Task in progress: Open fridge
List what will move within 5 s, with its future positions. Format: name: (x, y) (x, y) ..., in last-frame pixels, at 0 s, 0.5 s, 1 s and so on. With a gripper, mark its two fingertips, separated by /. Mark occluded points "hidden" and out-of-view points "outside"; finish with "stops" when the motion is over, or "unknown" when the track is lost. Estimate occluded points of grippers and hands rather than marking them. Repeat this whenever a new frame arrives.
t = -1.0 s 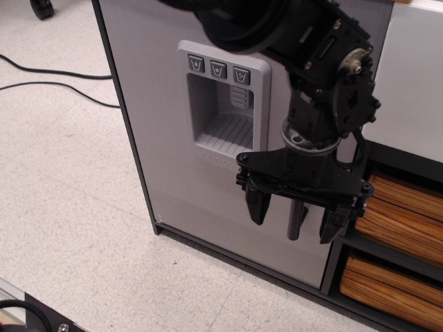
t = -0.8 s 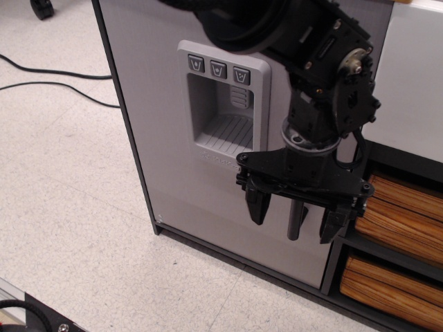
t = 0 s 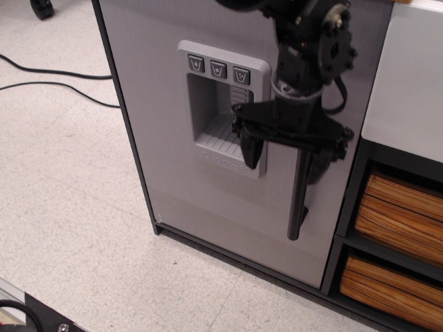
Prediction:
gray toy fridge door: (243, 125) (243, 125) (243, 125) (242, 127) (237, 133) (229, 143) stops
black robot gripper: (252, 167)/(311, 183) (269, 149)/(325, 165) (282, 142)/(336, 160) (290, 141)/(316, 150) (278, 156)/(298, 165) (253, 185)/(280, 200) (219, 204)/(275, 230) (287, 237)/(347, 269) (343, 237)/(408, 268) (357, 210)/(417, 236) (334, 178)/(393, 202)

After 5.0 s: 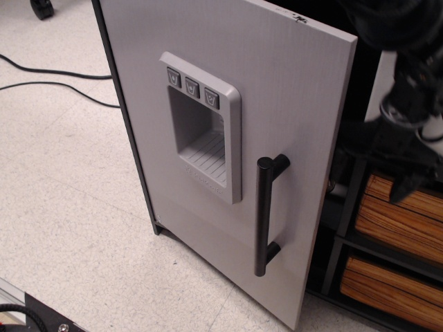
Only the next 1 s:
gray toy fridge door: (227, 145) (210, 157) (173, 173)
black robot gripper: (334, 178)/(393, 202) (293, 172)/(345, 197) (216, 202)/(270, 230)

